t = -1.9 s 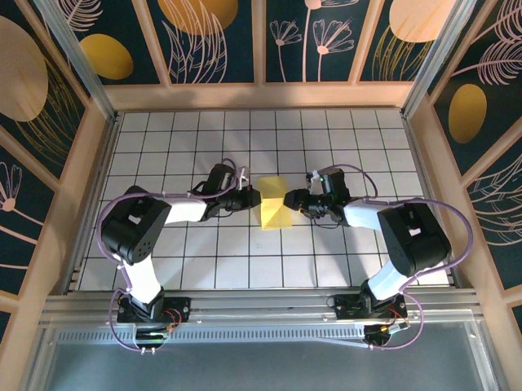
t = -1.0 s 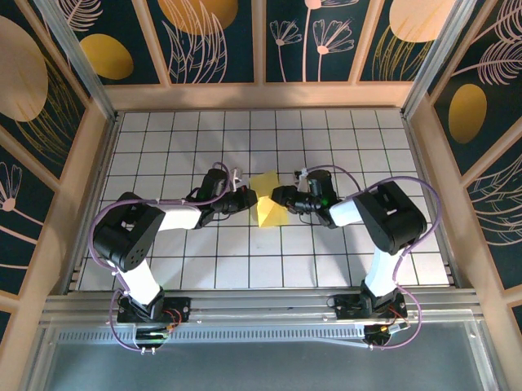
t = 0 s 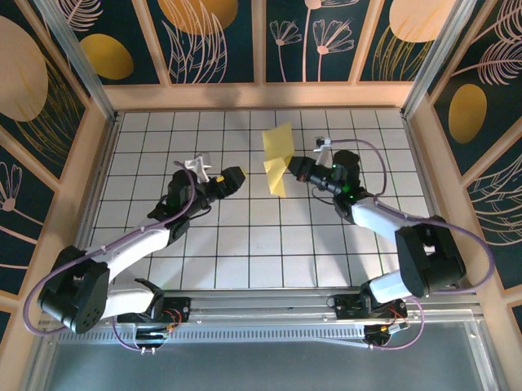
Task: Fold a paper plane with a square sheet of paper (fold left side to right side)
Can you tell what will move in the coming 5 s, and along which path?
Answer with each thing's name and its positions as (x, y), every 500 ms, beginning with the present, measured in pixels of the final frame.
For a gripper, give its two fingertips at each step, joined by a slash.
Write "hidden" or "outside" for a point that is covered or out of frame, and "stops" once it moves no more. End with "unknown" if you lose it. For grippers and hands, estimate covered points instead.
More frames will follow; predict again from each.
yellow folded paper: (279, 158) (275, 151) (272, 143) (270, 137) (267, 153) (263, 187) (261, 203) (260, 207) stops
robot's left gripper: (227, 178)/(244, 171) (250, 160)/(254, 155) (265, 157)/(265, 155) (264, 157)/(264, 157) (262, 159)/(262, 159) (255, 197)/(255, 197) (260, 210)/(263, 210) (271, 211)/(286, 212) (247, 181)/(260, 175) (218, 188)/(226, 177) (216, 190)/(225, 180)
robot's right gripper: (286, 161)/(286, 161) (285, 143)/(285, 143) (279, 143)/(279, 143) (283, 143)/(287, 144) (315, 144)/(337, 148) (328, 148)/(352, 153) (332, 152)/(356, 157) (330, 154)/(354, 159) (309, 171)/(321, 175) (273, 191)/(276, 192) (269, 202)/(271, 202)

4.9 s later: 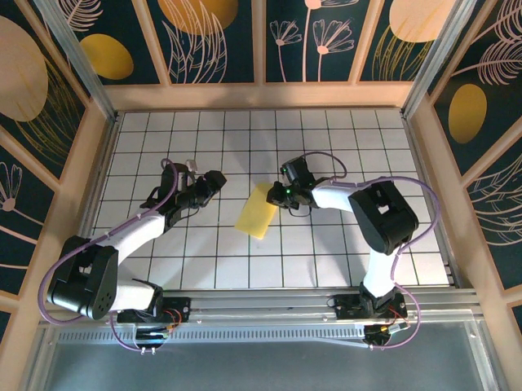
robot's left gripper: (216, 189)/(225, 179) (223, 199)/(231, 192) (231, 206)/(240, 199) (235, 210)/(244, 203) (236, 209)/(245, 203) (240, 212)/(248, 208) (242, 216)/(248, 212) (244, 217)/(249, 214) (246, 217)/(250, 215) (249, 212)/(249, 212) (250, 210)/(250, 210)
robot's right gripper: (269, 200)/(270, 201) (266, 202)/(266, 202) (263, 199)/(269, 197) (273, 212)/(273, 212) (273, 217)/(273, 217) (273, 217)/(273, 217) (273, 217)/(273, 217) (273, 217)/(273, 217) (273, 217)/(273, 217) (273, 212)/(278, 212) (257, 234)/(270, 223)

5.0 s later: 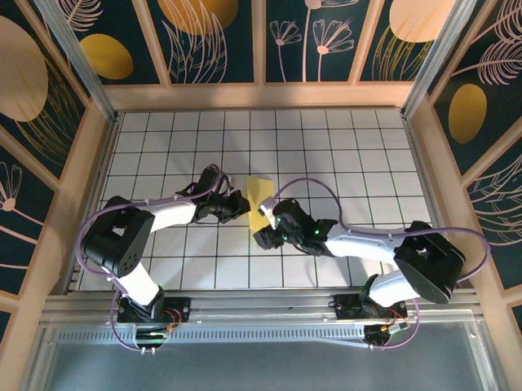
robot's left gripper: (250, 210)/(250, 210) (250, 210)/(250, 210) (250, 210)/(250, 210) (247, 211)/(250, 210) (240, 191)/(244, 189) (257, 199)/(258, 199) (257, 204)/(257, 204) stops
robot's right gripper: (257, 234)/(270, 223) (255, 238)/(269, 224) (254, 228)/(261, 221) (257, 228)/(257, 228) (259, 230)/(259, 230) (257, 232)/(257, 232) (261, 231)/(261, 231) (266, 224)/(266, 224) (267, 223)/(267, 223) stops

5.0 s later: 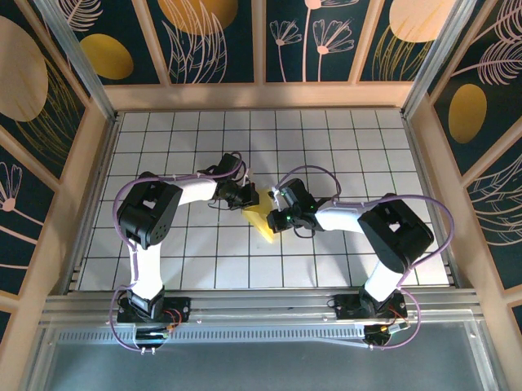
robot's left gripper: (257, 204)/(258, 204) (257, 204)/(258, 204) (256, 202)/(261, 200) (252, 191)/(253, 191) (255, 213)/(255, 213) (255, 217)/(255, 217) stops
robot's right gripper: (269, 222)/(269, 222) (270, 223)/(270, 223) (269, 223)/(270, 223) (269, 223)/(269, 223) (269, 223)/(269, 223) (269, 223)/(269, 223) (269, 223)/(269, 223) (269, 223)/(269, 223) (271, 220)/(276, 219) (271, 220)/(271, 220) (263, 232)/(263, 232)

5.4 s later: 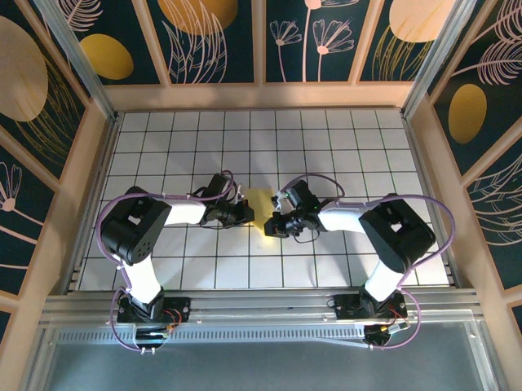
robot's right gripper: (264, 234)/(264, 234) (264, 236)/(264, 236) (264, 238)/(264, 238) (265, 239)/(265, 239) (265, 240)/(265, 240) (269, 244)/(269, 244) (266, 235)/(266, 235) stops

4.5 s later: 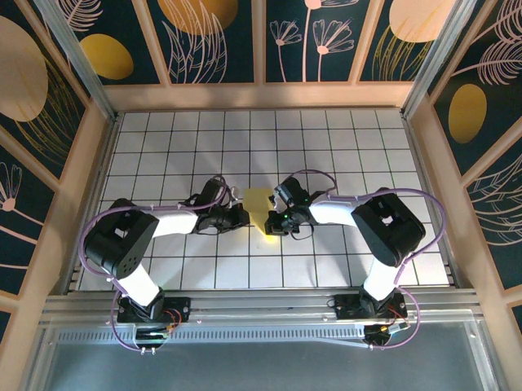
robot's left gripper: (249, 221)/(249, 221) (257, 222)/(257, 222) (256, 220)/(256, 220) (256, 219)/(256, 219) (242, 207)/(242, 207) (237, 200)/(237, 200) (256, 217)/(256, 217) stops
robot's right gripper: (268, 233)/(268, 233) (267, 234)/(268, 234) (268, 234)/(268, 234) (268, 234)/(268, 234) (268, 234)/(268, 234) (268, 234)/(268, 234) (268, 234)/(268, 234) (267, 233)/(267, 233) (262, 222)/(262, 222) (257, 226)/(257, 226) (258, 228)/(258, 228)

